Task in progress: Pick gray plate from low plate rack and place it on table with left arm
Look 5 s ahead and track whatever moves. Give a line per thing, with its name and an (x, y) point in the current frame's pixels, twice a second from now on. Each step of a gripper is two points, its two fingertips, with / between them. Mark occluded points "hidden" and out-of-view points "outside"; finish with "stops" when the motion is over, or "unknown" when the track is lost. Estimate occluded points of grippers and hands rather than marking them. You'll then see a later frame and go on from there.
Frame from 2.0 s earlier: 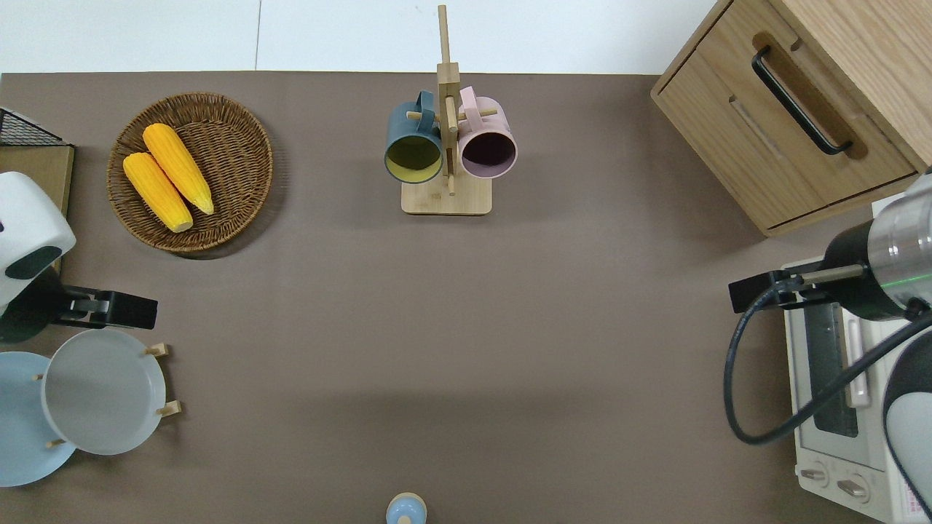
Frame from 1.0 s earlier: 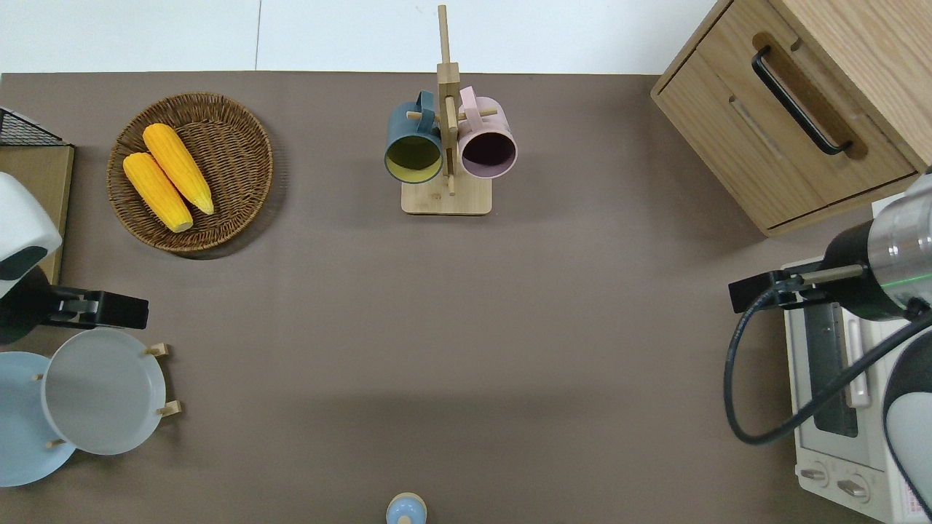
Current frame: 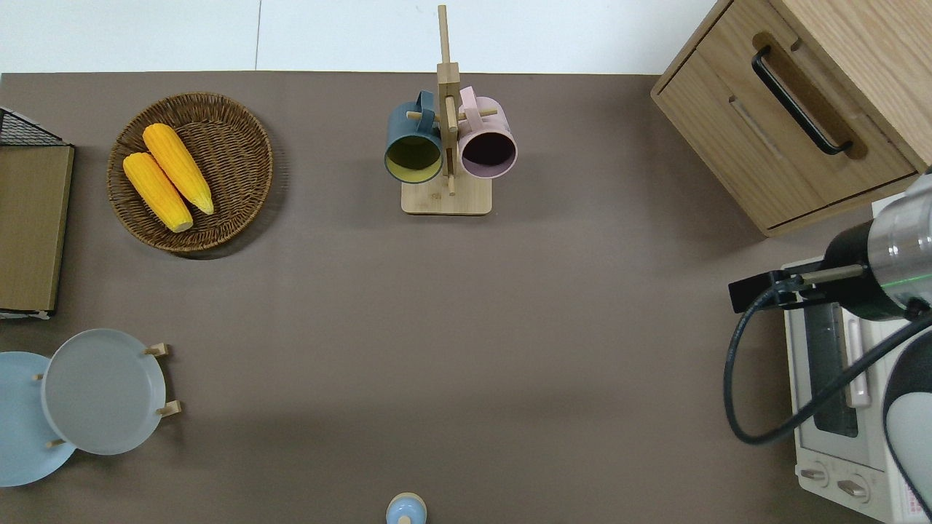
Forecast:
gray plate: (103, 392) (103, 392) (103, 392) (103, 392) (103, 392) (104, 391) (105, 391) (106, 390) (98, 393) (68, 398) (52, 398)
left gripper: outside outside (21, 354)/(21, 356) (62, 373)/(60, 374) (87, 378)/(82, 380) (92, 381)/(87, 383) (91, 383)/(87, 386) (90, 386)/(87, 388) (79, 388)/(78, 391) (43, 392)/(42, 395) (22, 393)/(21, 395)

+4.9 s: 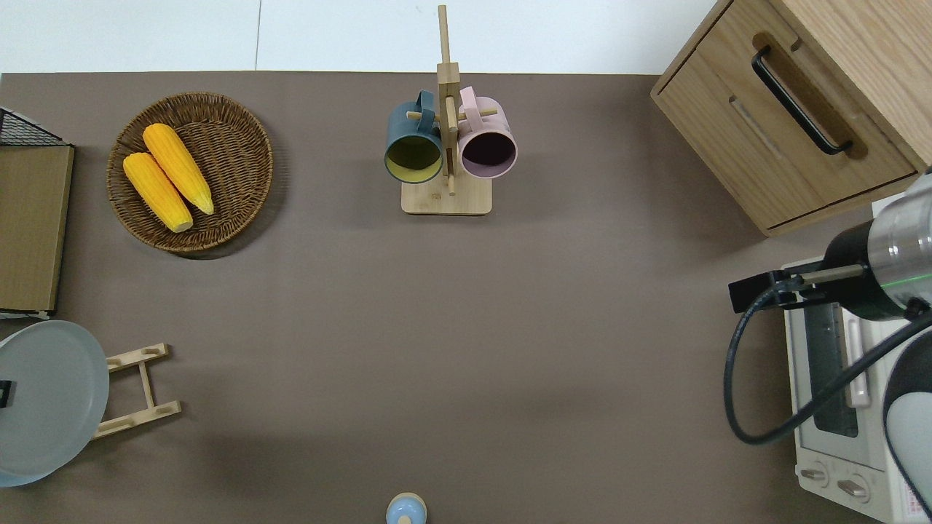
gray plate: (39, 399) (88, 396) (136, 394) (178, 394) (208, 393) (226, 391) (245, 395) (262, 399) (267, 399) (271, 399) (280, 395)
left gripper: (10, 393)/(9, 396) (56, 391)/(55, 393) (102, 389)/(102, 391) (144, 388)/(144, 390) (175, 386)/(175, 388) (195, 385)/(195, 387) (216, 389)/(215, 391) (236, 392)/(235, 394) (241, 392)/(241, 394) (245, 391)/(245, 393) (248, 388)/(250, 390)

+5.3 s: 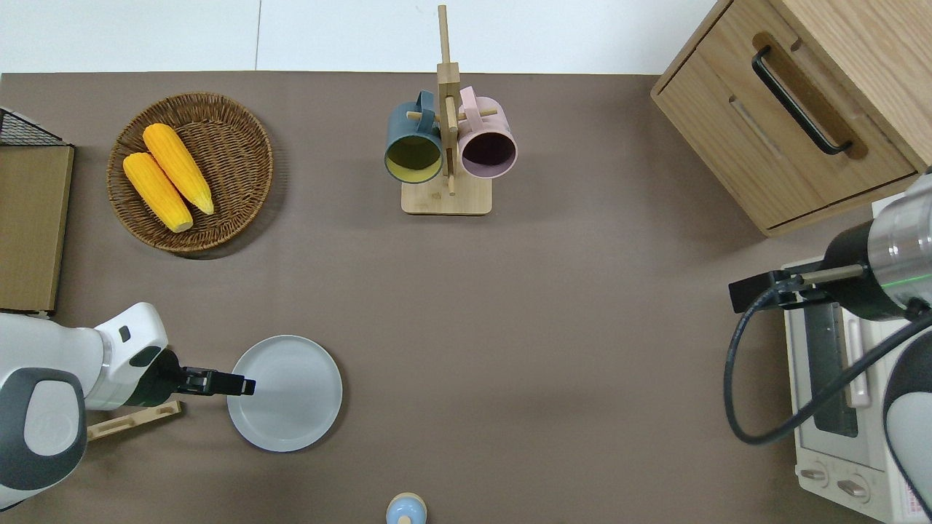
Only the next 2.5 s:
left gripper: (250, 386)/(253, 389) (208, 349)/(214, 352) (166, 326)/(173, 330) (135, 329)/(143, 333) (104, 332)/(112, 335) (76, 335)/(83, 338)

